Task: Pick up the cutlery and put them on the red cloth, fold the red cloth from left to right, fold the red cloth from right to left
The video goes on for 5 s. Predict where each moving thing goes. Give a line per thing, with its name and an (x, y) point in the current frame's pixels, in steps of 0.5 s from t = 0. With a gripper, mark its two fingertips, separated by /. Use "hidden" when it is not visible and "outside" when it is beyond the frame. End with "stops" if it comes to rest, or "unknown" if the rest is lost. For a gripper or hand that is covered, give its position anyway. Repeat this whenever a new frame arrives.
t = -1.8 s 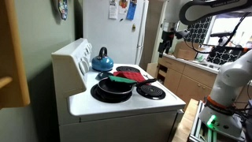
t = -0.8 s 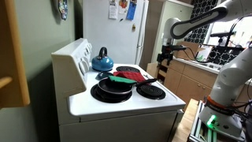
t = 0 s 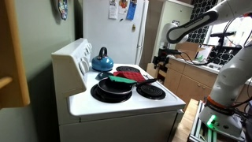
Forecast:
metal cutlery: (148, 77) (148, 77) (148, 77) (148, 77) (148, 78) (148, 77) (148, 75) (148, 72) (146, 70) (144, 70) (141, 72)
gripper: (163, 68)/(155, 69) (157, 73)/(149, 73) (153, 77)/(147, 77) (152, 78)/(146, 78) (151, 78)/(147, 78) (148, 78)/(148, 78) (148, 77)/(148, 77) (148, 73)/(148, 73) (145, 70)/(145, 70) (145, 70)/(144, 71) (140, 72)/(140, 73)

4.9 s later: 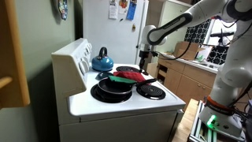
metal cutlery: (142, 72) (138, 75) (135, 77) (134, 78) (134, 78) (134, 78) (134, 78) (134, 78) (134, 78) (134, 78) hidden
gripper: (141, 72)/(141, 72) (134, 75)/(134, 75) (133, 77)/(134, 77) (131, 75)/(132, 77) (132, 70)/(134, 73) (138, 74)/(141, 77) (139, 75)/(141, 78) (138, 77)/(141, 81) (137, 79)/(140, 83) (138, 80)/(139, 82) (138, 78)/(138, 78)

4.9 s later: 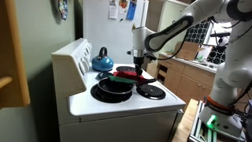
gripper: (138, 78)/(138, 79) (139, 76)/(139, 76) (138, 74)/(138, 74) (137, 75)/(137, 75) (134, 74)/(134, 74) (132, 70)/(134, 74) (132, 67)/(134, 72) (132, 64)/(133, 69) (130, 68)/(130, 72) (129, 71)/(129, 73) (129, 72)/(129, 73)

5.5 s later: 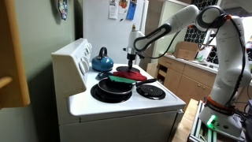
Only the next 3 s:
gripper: (129, 72)/(129, 72) (128, 71)/(128, 71) (132, 72)/(132, 72) (132, 76)/(132, 76) (133, 77)/(133, 78) (133, 76)/(135, 78) (133, 68)/(135, 72)

